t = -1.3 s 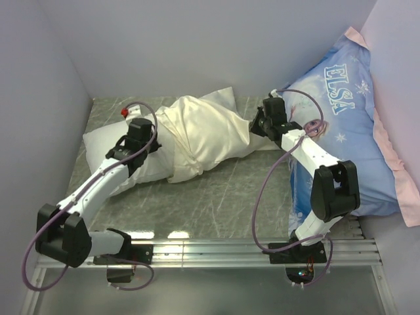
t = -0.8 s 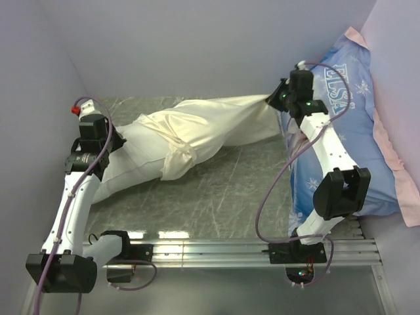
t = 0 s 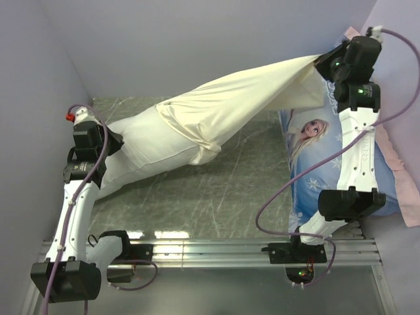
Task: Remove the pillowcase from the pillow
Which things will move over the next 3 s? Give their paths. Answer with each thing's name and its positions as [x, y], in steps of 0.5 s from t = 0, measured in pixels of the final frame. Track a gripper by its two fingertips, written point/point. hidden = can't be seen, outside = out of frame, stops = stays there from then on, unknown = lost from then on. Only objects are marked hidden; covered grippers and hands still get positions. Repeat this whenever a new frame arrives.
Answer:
white pillow: [147, 145] [138, 153] [135, 156] [143, 153] [144, 156] stops
cream pillowcase: [236, 101] [261, 105] [261, 122] [255, 143] stops
robot's left gripper: [118, 137]/[119, 137] [114, 145]/[115, 144] [120, 144]/[120, 144] [127, 145]/[130, 143] [115, 140]/[134, 128] [114, 136]/[135, 127] [121, 148]/[142, 143]
robot's right gripper: [317, 58]/[317, 58] [322, 39]/[322, 39] [246, 66]/[246, 66] [251, 126]/[254, 127] [248, 128]/[267, 134] [252, 145]/[271, 150] [251, 162]/[271, 165]

